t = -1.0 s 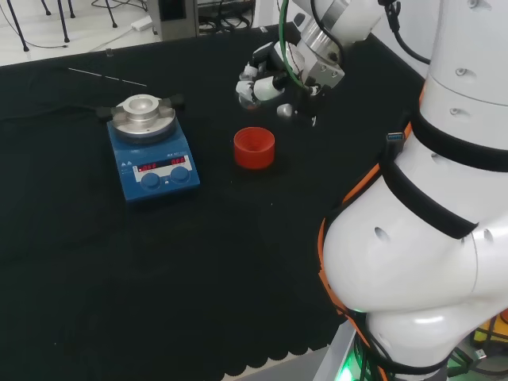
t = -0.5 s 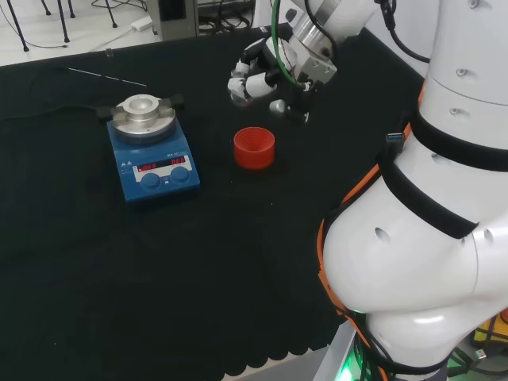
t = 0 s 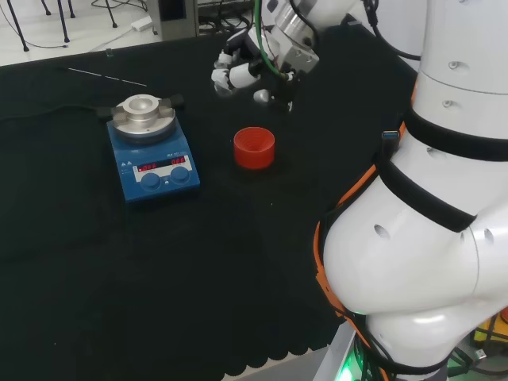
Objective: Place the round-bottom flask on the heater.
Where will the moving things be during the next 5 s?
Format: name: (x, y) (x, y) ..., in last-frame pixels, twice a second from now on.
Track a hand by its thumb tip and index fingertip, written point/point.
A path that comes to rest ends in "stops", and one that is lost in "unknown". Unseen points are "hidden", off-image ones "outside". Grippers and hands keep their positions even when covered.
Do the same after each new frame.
round-bottom glass flask: (223, 81) (199, 71) (167, 75) (160, 81) (152, 82) (144, 83) (143, 85) (141, 87) (139, 91) stops
robot hand: (216, 76)/(221, 62) (191, 66)/(195, 52) (160, 70)/(164, 56) (151, 76)/(154, 63) (143, 77)/(146, 64) (136, 79)/(138, 64) (134, 81)/(136, 67) (133, 83)/(135, 70) (129, 87)/(132, 73) (129, 89)/(131, 75) (129, 92)/(133, 79)

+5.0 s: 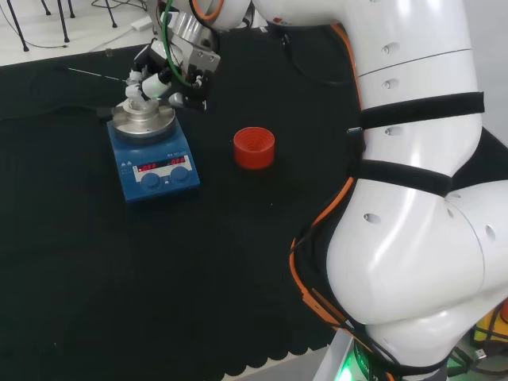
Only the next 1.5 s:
robot hand: (129, 92)/(133, 79) (136, 93)/(141, 79) (136, 89)/(137, 65) (136, 85)/(137, 55)

